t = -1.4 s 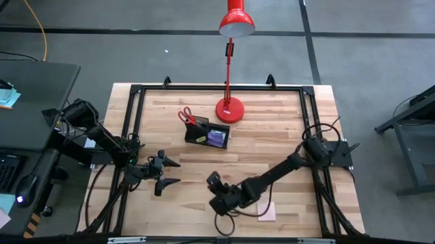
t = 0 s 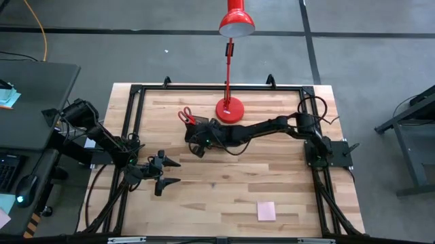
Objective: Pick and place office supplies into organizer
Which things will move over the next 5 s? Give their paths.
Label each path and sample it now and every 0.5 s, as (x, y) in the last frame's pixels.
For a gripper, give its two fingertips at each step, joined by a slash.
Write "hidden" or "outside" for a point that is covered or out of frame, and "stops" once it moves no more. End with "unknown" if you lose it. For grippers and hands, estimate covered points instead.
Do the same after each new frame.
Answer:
robot's right gripper: (195, 137)/(196, 136) (194, 139)/(197, 136) (199, 159)/(200, 154) (212, 179)/(214, 172) (212, 185)/(214, 176) (211, 187)/(213, 178) (213, 187)/(215, 179) (216, 187)/(217, 180) (214, 187)/(215, 183) (214, 185)/(215, 183) (210, 180)/(211, 178)

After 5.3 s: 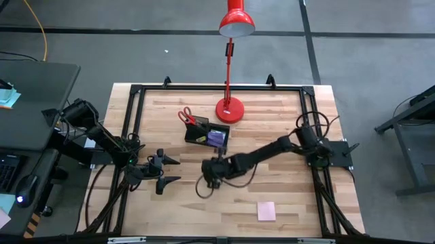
robot's right gripper: (207, 167)/(208, 165) (201, 146)/(202, 143) (192, 136)/(193, 134) (196, 136)/(197, 134) (196, 136)/(198, 133) (196, 147)/(199, 139) (220, 182)/(222, 174) (249, 209)/(249, 200) (259, 221)/(258, 212) (264, 221)/(262, 212) (265, 221)/(263, 212)

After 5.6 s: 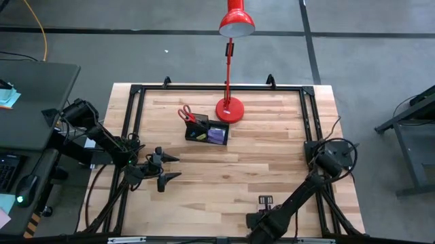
pink sticky note pad: (266, 210) (250, 200) (236, 177) (218, 152) hidden hidden (220, 131) (220, 131) hidden (220, 131) (220, 131)
robot's right gripper: (263, 216)/(263, 215) (248, 203)/(248, 203) (238, 175)/(238, 175) (216, 153)/(216, 153) (215, 133)/(215, 133) (217, 134)/(217, 134) (216, 137)/(216, 136) (218, 142)/(220, 136) (210, 173)/(209, 166) (232, 181)/(229, 173) (252, 188)/(248, 180)

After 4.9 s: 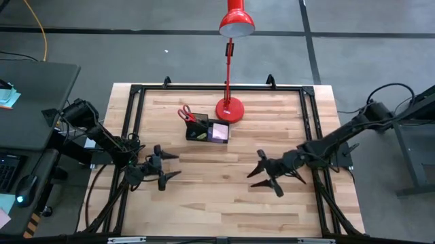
robot's left gripper: (179, 158)/(181, 172) (181, 154)/(184, 168) (187, 144)/(189, 157) (183, 133)/(185, 146) (176, 130)/(177, 143) (171, 129)/(171, 142) (172, 130)/(173, 144) (176, 135)/(177, 148) stops
robot's right gripper: (250, 186)/(247, 178) (261, 191)/(256, 183) (269, 181)/(265, 173) (275, 174)/(271, 166) (280, 168)/(276, 160) (284, 164)/(280, 156) (278, 164)/(275, 156) stops

